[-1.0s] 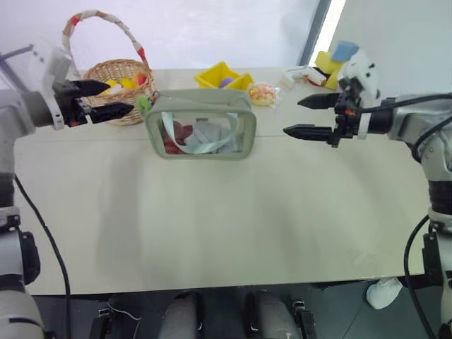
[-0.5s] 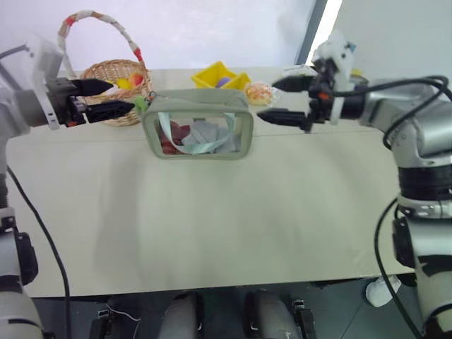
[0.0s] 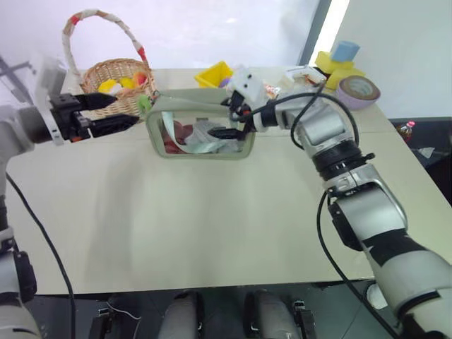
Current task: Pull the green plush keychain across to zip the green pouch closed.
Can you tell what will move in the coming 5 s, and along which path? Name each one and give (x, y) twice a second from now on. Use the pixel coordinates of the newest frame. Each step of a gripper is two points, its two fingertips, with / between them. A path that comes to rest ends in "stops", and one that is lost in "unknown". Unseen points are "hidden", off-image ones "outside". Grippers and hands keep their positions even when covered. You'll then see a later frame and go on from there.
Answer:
green pouch with clear window: (200, 124) (202, 125) (204, 130) (203, 139) (202, 149) (201, 152) (199, 151) (196, 152) (195, 151) (195, 150) (199, 151)
green plush ring keychain: (143, 105) (145, 103) (146, 104) (142, 116) (138, 128) (139, 129) (136, 118) (181, 120) (187, 117) (185, 112) (185, 112)
left gripper: (118, 99)/(140, 119) (111, 94)/(135, 113) (107, 97)/(131, 116) (111, 109)/(133, 127) (114, 121)/(136, 138) (124, 119)/(144, 134) (131, 112)/(133, 115) (179, 109)/(186, 116) (163, 118)/(178, 135) (143, 133)/(164, 155) (157, 148)/(160, 150)
right gripper: (219, 104)/(207, 132) (220, 107)/(214, 119) (226, 111)/(220, 120) (231, 124)/(225, 132) (237, 136)/(230, 144) (237, 143)/(230, 152) (234, 142)/(227, 150) (231, 140)/(224, 148) (230, 138)/(223, 146) (229, 136)/(222, 144) (237, 117)/(232, 133)

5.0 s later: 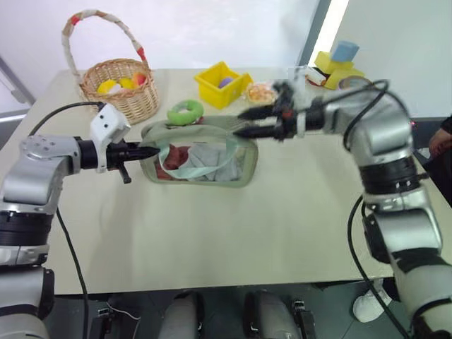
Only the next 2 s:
green pouch with clear window: (199, 151) (199, 157) (196, 159) (196, 155) (198, 163)
green plush ring keychain: (185, 112) (184, 124) (187, 123) (258, 90) (258, 174)
left gripper: (157, 148)/(160, 150) (158, 153)/(162, 156) (155, 155)/(158, 157) (155, 157)/(159, 160) (157, 160)/(161, 162)
right gripper: (237, 117)/(232, 133) (182, 114)/(179, 117) (194, 118)/(191, 121) (266, 88)/(264, 93) (259, 177)/(257, 180)

